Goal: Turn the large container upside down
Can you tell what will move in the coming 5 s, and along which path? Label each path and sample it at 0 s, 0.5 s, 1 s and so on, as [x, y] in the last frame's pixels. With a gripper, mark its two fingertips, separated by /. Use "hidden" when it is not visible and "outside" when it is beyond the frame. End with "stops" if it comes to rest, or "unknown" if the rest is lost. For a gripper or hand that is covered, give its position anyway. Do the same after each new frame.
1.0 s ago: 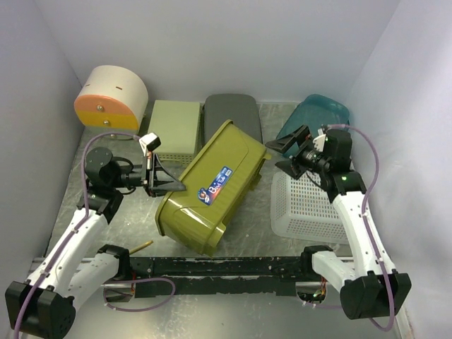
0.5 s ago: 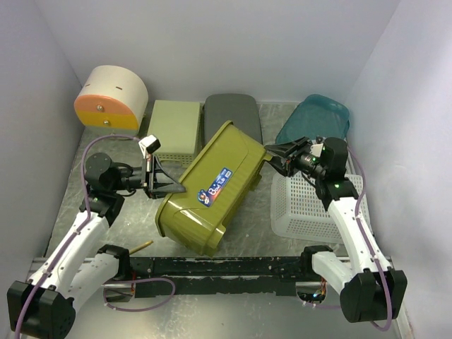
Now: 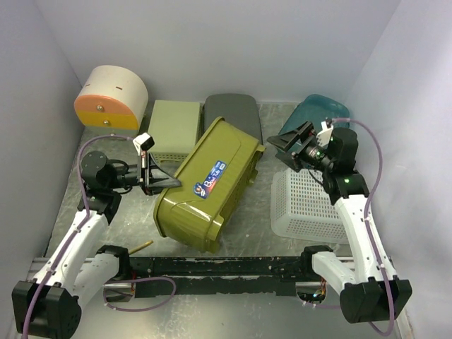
large olive green tub: [208, 186] [208, 186] [208, 186] [208, 187] [208, 188] [207, 189] [205, 197] [203, 190] [203, 180] [192, 188] [186, 192]
pale green basket: [174, 133] [174, 133] [174, 133] [174, 133] [174, 133] [174, 133] [174, 133] [174, 133] [173, 129] [175, 123] [175, 121]
robot's left gripper: [180, 184]/[180, 184] [181, 182]/[181, 182] [181, 183]/[181, 183] [181, 183]/[181, 183] [180, 185]/[180, 185] [179, 185]/[179, 185] [176, 173]/[182, 164] [149, 153]/[167, 143] [110, 132]/[134, 119] [119, 140]/[143, 130] [123, 145]/[146, 135]
robot's right gripper: [269, 139]/[277, 153] [274, 155]/[290, 147] [268, 153]/[280, 142] [261, 163]/[270, 152] [260, 157]/[266, 149] [265, 152]/[265, 151] [265, 144]/[266, 143] [268, 159]/[268, 159] [261, 160]/[262, 160] [244, 172]/[244, 171] [213, 171]/[215, 170]

